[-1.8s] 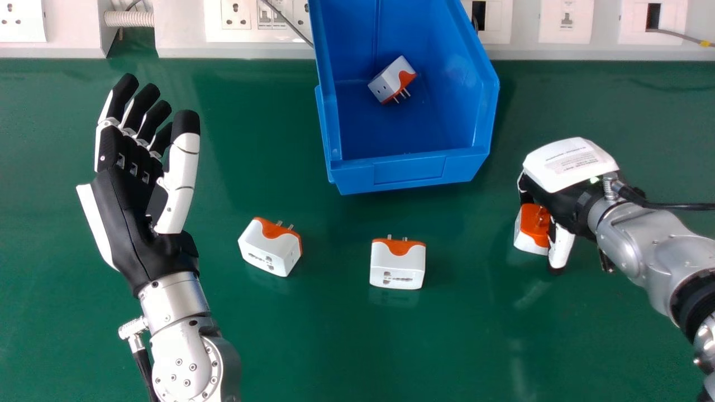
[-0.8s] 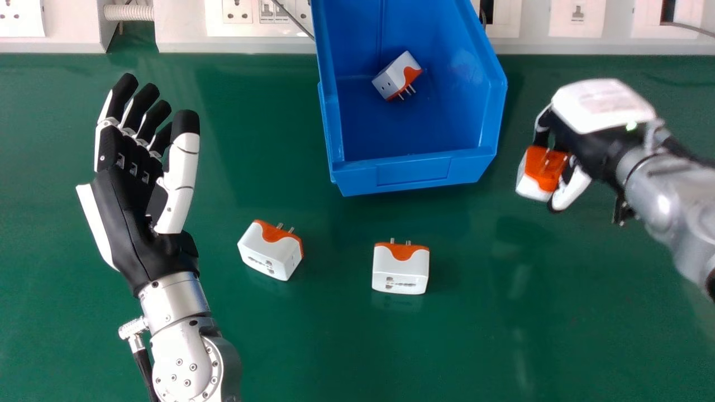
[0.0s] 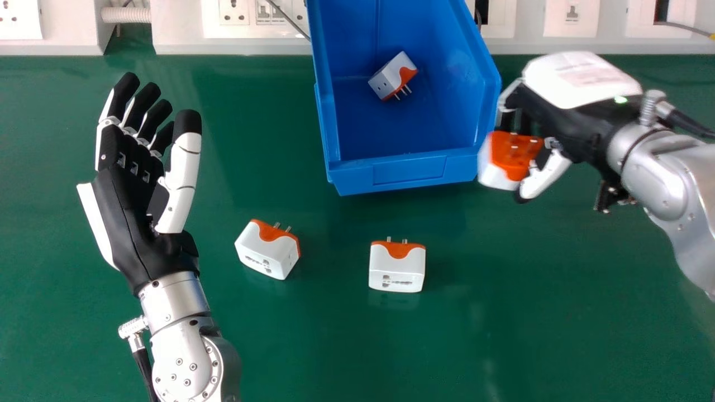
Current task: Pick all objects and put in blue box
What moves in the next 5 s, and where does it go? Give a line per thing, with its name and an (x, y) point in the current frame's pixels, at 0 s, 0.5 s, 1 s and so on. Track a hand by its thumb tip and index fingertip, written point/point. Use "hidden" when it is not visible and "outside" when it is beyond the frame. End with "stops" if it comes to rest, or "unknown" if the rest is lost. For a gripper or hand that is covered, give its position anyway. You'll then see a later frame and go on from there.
white and orange plug adapter: (511, 161) (432, 142) (423, 125) (411, 104) (396, 94) (397, 96) (436, 119) (411, 109) stops
right robot hand: (521, 198)/(504, 131) (447, 179)/(417, 107) (440, 158)/(411, 94) (431, 135)/(401, 76) (420, 119)/(385, 66) (423, 121)/(386, 68) (450, 138)/(403, 85) (458, 150)/(384, 54) (440, 124)/(375, 9) (404, 163)/(404, 0) (442, 286)/(417, 128)

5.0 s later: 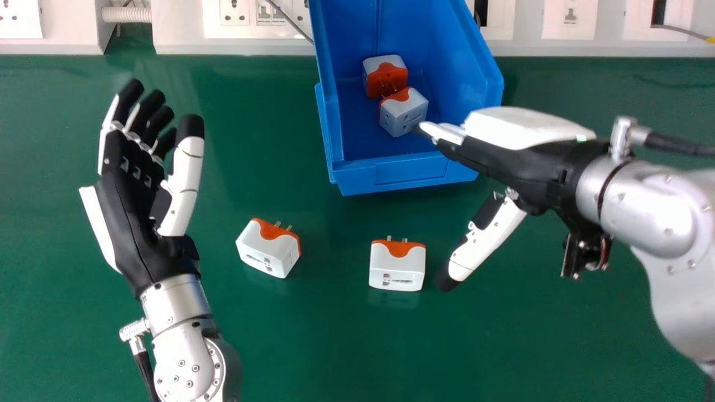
white and orange plug adapter: (399, 266) (399, 266) (399, 266) (399, 266) (400, 274) (401, 282) (402, 287) (403, 286) (410, 191) (428, 101) (433, 84)
right robot hand: (442, 286)/(417, 128) (431, 323)/(389, 181) (413, 331)/(378, 208) (411, 331)/(371, 209) (413, 332)/(370, 230) (415, 333)/(368, 252) (415, 334)/(369, 266) (414, 333)/(374, 268) (413, 238)/(381, 171) (422, 149)/(404, 78) (431, 129)/(414, 62)

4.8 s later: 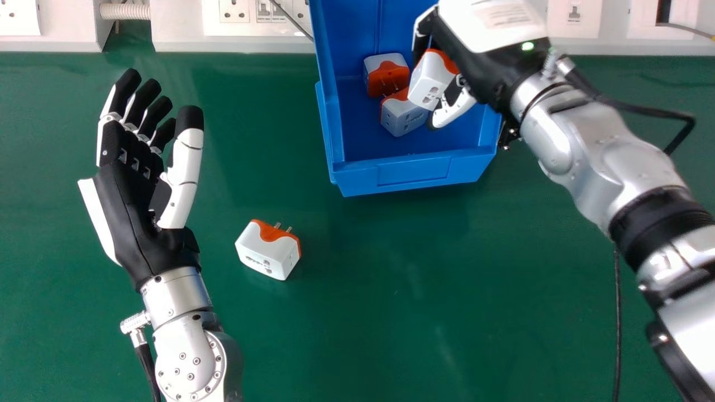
white and orange plug adapter: (436, 80) (429, 91) (422, 101) (413, 115) (403, 131) (378, 146) stops
left robot hand: (191, 109)/(133, 73) (191, 109)/(133, 73) (190, 109)/(133, 73) (189, 109)/(133, 72) (188, 108)/(132, 71) (188, 109)/(131, 70) (189, 113)/(133, 77) (189, 121)/(134, 87) (180, 115)/(123, 76) stops
right robot hand: (432, 126)/(418, 58) (429, 134)/(409, 67) (425, 141)/(400, 77) (431, 148)/(397, 64) (442, 155)/(399, 36) (442, 166)/(397, 25) (422, 214)/(401, 67) (423, 313)/(389, 154) (347, 337)/(283, 180) (297, 308)/(228, 169) (298, 310)/(222, 190)

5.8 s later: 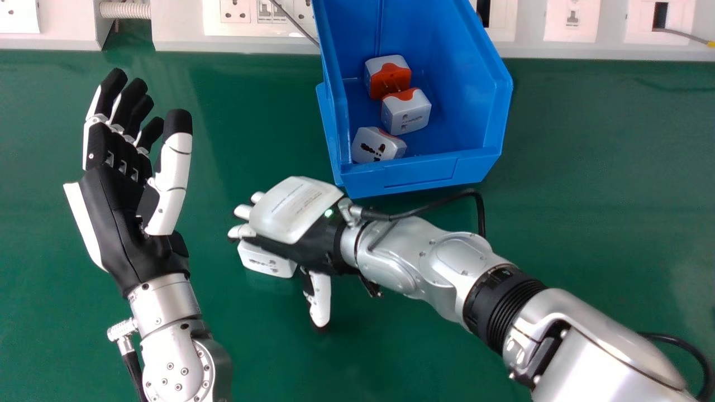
white and orange plug adapter: (269, 248) (277, 259) (293, 268) (297, 263) (299, 256) (299, 239) (341, 162) (417, 107) (438, 103) (411, 116) (419, 119)
right robot hand: (321, 328)/(231, 237) (318, 327)/(240, 263) (313, 311)/(257, 259) (311, 302)/(263, 250) (311, 295)/(266, 242) (303, 284)/(262, 221) (340, 212)/(304, 134) (403, 150)/(388, 76) (425, 140)/(414, 75) (408, 154)/(378, 90) (419, 157)/(387, 92)

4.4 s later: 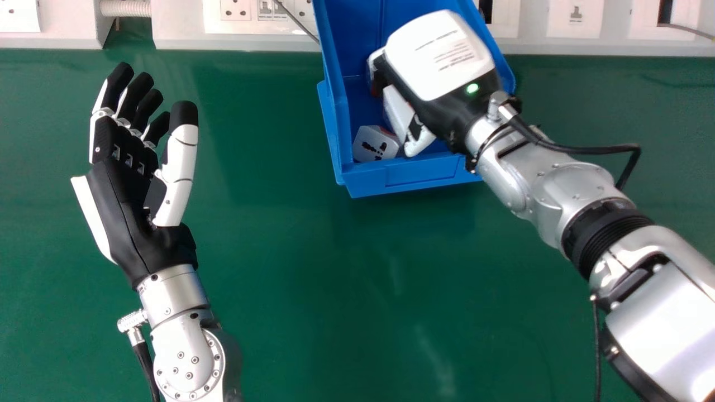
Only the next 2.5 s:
white and orange plug adapter: (410, 115) (417, 118) (425, 122) (427, 128) (427, 136) (427, 136)
left robot hand: (184, 105)/(125, 66) (185, 105)/(125, 65) (185, 105)/(125, 65) (185, 105)/(125, 65) (185, 105)/(125, 65) (185, 119)/(125, 80)
right robot hand: (406, 153)/(377, 89) (417, 157)/(385, 92) (429, 160)/(393, 94) (437, 165)/(393, 76) (442, 171)/(387, 44) (466, 175)/(576, 81)

